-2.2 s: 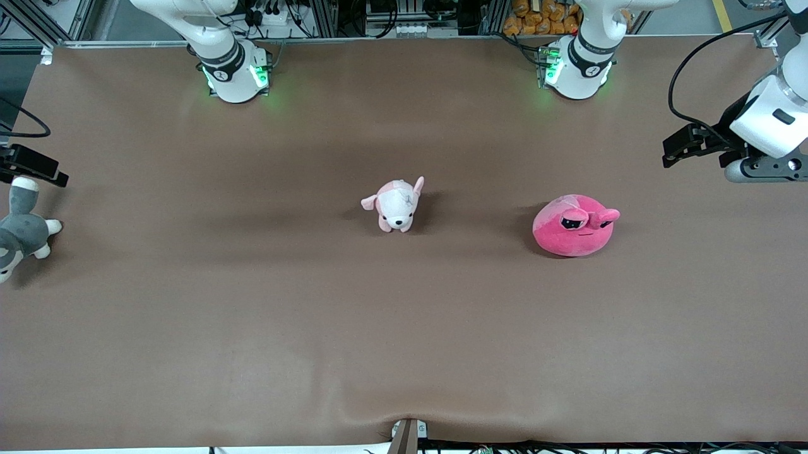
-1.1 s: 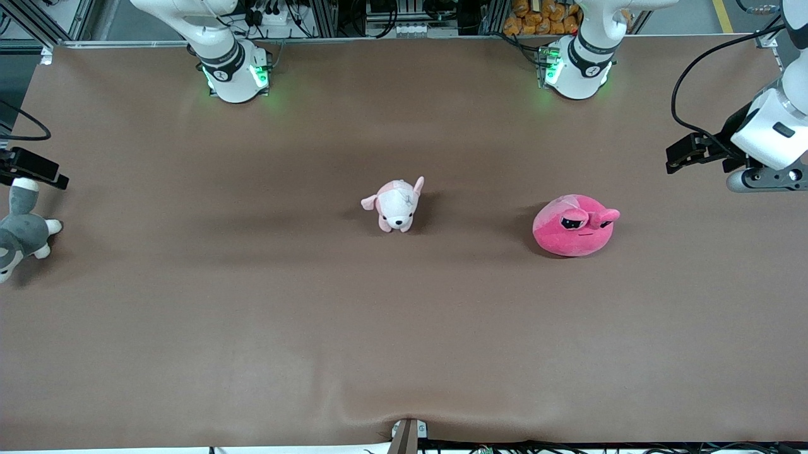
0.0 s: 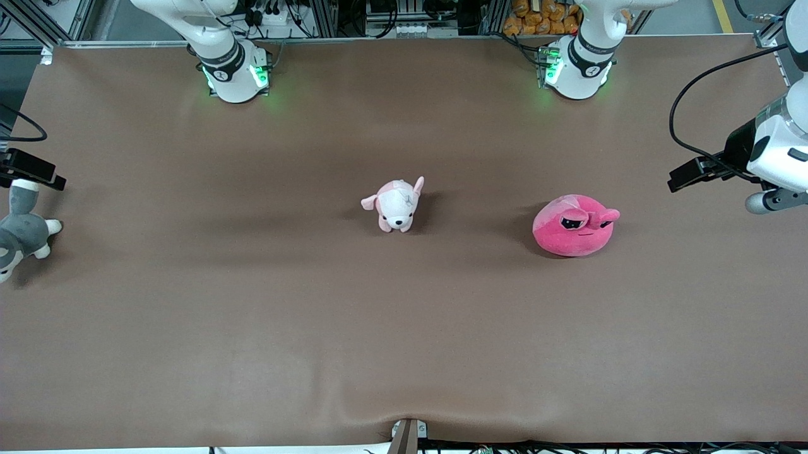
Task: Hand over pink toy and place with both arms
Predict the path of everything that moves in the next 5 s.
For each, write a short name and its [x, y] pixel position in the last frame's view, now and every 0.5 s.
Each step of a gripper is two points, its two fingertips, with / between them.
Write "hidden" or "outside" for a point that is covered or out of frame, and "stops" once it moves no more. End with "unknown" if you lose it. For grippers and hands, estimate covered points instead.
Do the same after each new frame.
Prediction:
round pink plush toy: [574, 226] [574, 226] [574, 226] [574, 226] [574, 226] [574, 226] [574, 226] [574, 226] [573, 225] [579, 223] [569, 207]
robot's left gripper: [675, 190]/[722, 177] [671, 195]/[707, 169] [644, 198]/[662, 160] [622, 194]/[628, 154] [612, 193]/[615, 156] [626, 209]/[621, 171] [614, 225]/[607, 189] [609, 226]/[604, 196] [602, 219]/[600, 210] [602, 215]/[601, 210] [608, 188]/[608, 183]

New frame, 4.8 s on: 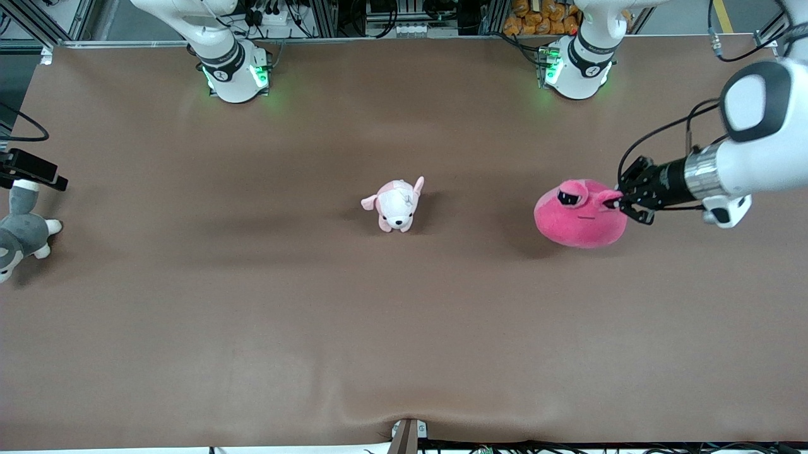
round pink plush toy: [581, 214] [552, 197] [490, 180] [427, 162] [403, 165] [380, 169] [357, 174] stops
robot's left gripper: [607, 201]/[607, 196] [577, 174]/[576, 168] [511, 144]/[510, 137] [444, 133]/[443, 127] [403, 125]/[402, 119] [370, 127]/[368, 121] [359, 143]/[357, 137] stops
robot's right gripper: [18, 182]/[67, 184] [25, 182]/[74, 186] [27, 181]/[76, 186] [85, 170]/[124, 192] [164, 152]/[187, 186] [228, 131]/[245, 170] [283, 117]/[297, 160] [298, 137]/[310, 180] [300, 141]/[312, 183] [311, 132]/[326, 173] [319, 144]/[326, 163]

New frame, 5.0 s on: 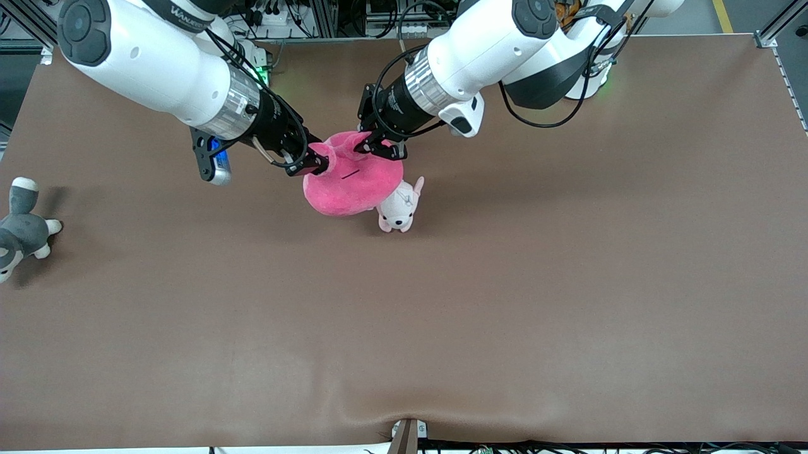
round pink plush toy: [353, 175] [355, 174] [290, 189] [226, 208] [174, 228] [155, 246] [157, 260] [167, 266] [167, 272] stops
robot's left gripper: [356, 145]/[354, 140] [356, 146]/[354, 140] [367, 161]/[358, 138] [459, 195]/[448, 147] [550, 221]/[559, 177] [607, 216]/[640, 186] [677, 189]/[726, 174] [696, 150]/[752, 143] [689, 129]/[745, 123] stops
robot's right gripper: [319, 144]/[326, 163] [321, 153]/[323, 158] [281, 161]/[282, 165] [175, 182]/[177, 186] [141, 216]/[143, 219] [113, 239]/[116, 241] [121, 248]/[124, 250] [135, 255]/[137, 258] [115, 256]/[133, 267] [75, 213]/[116, 222] [58, 156]/[104, 161]

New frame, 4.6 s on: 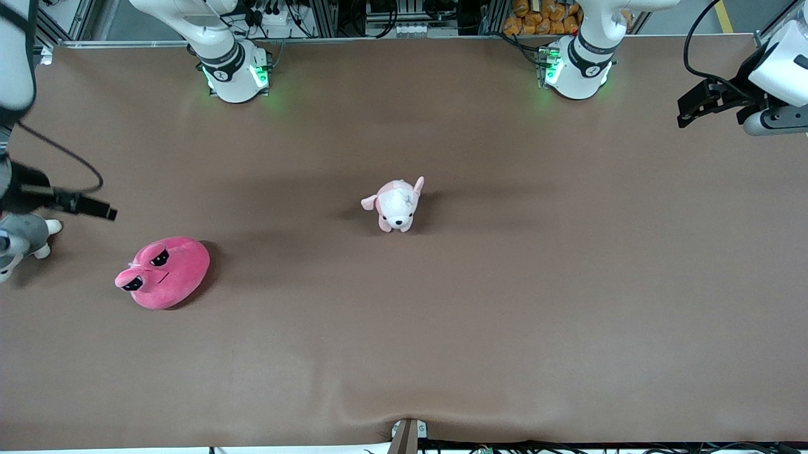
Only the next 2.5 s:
robot's right gripper: [73, 204]/[115, 213] [55, 150]/[102, 155] [54, 137]/[101, 142] stops

